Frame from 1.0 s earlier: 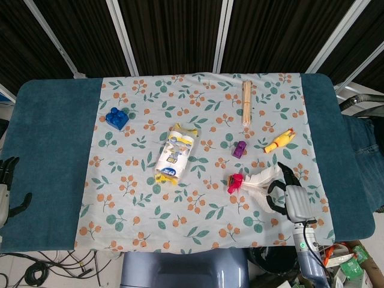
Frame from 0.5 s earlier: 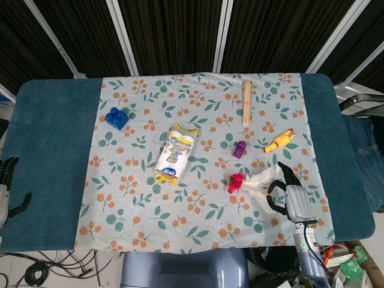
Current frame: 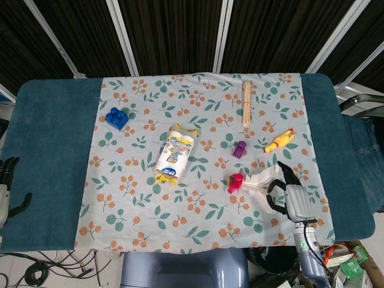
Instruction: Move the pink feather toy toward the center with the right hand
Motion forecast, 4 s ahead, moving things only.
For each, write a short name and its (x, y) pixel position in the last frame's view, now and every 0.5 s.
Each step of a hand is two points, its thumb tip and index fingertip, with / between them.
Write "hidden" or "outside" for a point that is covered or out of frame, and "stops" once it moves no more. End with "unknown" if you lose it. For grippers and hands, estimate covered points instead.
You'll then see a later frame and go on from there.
pink and white feather shuttlecock: (255, 185) (255, 184) (252, 180) (241, 174) (228, 177) (223, 179) stops
right robot hand: (268, 196)/(269, 191) (268, 195)/(269, 191) (263, 190)/(263, 185) (250, 183)/(249, 177) (237, 184)/(233, 174) (234, 189)/(225, 158) (254, 189)/(250, 155) (304, 194)/(310, 159) (328, 206)/(334, 172)

